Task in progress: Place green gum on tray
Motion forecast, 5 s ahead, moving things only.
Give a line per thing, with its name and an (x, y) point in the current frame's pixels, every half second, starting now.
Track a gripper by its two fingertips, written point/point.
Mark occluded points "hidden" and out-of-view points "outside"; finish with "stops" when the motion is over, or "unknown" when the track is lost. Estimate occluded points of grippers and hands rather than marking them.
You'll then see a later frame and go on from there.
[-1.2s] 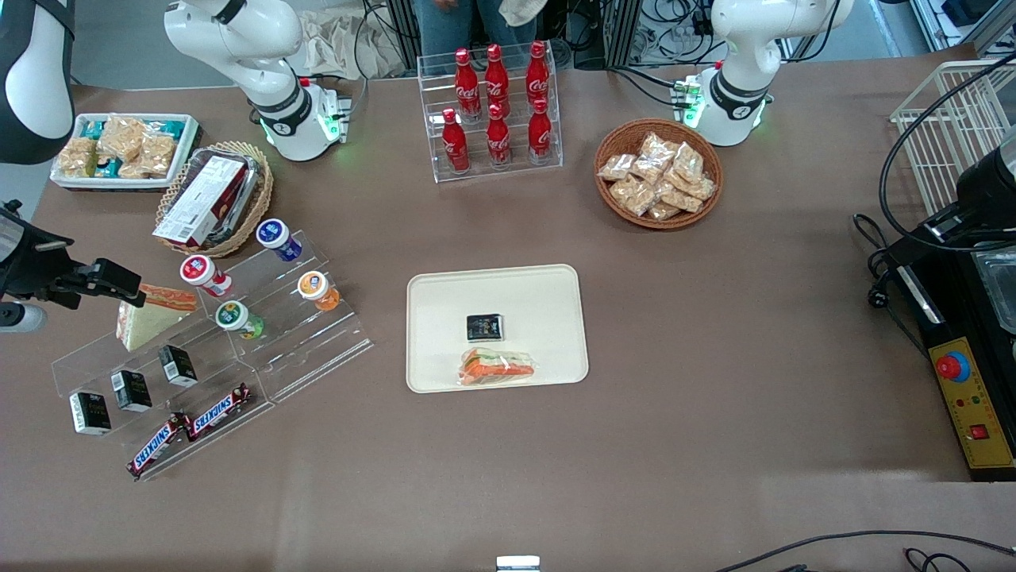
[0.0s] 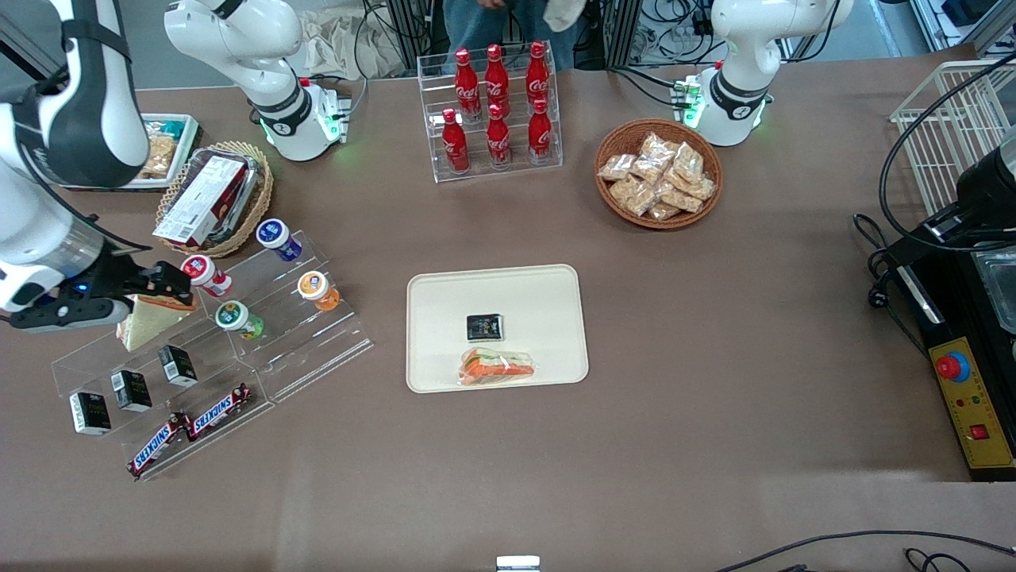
green gum bottle: (240, 319) (240, 319) (240, 319) (240, 319) (241, 320) (244, 322) (249, 323) (260, 322) (283, 315) (311, 306) (384, 290)
gripper: (137, 309)/(190, 301) (174, 312)/(223, 305) (196, 318)/(242, 310) (209, 317)/(253, 309) (217, 316)/(253, 310) (220, 317)/(252, 311) (223, 318)/(250, 313) (230, 320)/(258, 314) (222, 318)/(252, 310) (288, 296)/(319, 293) (368, 276)/(397, 276)

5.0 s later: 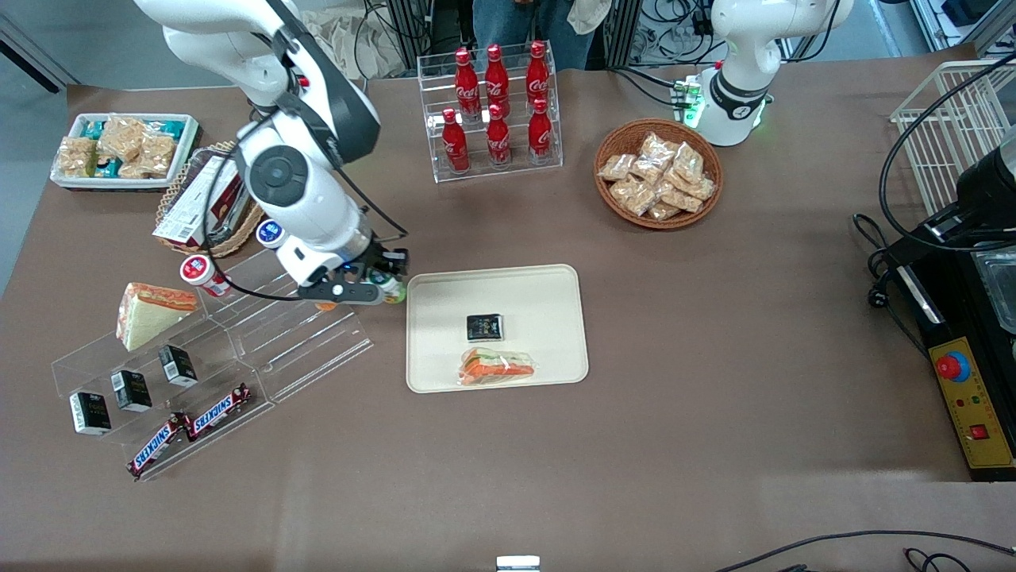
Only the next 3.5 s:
green gum bottle: (389, 289) (420, 303) stops
gripper: (373, 277)/(402, 278) (406, 294)/(432, 295) (410, 298)/(435, 300) (414, 297)/(439, 298) (405, 298)/(445, 301) (345, 309)/(392, 307) (225, 303)/(280, 295) (131, 297)/(189, 293)

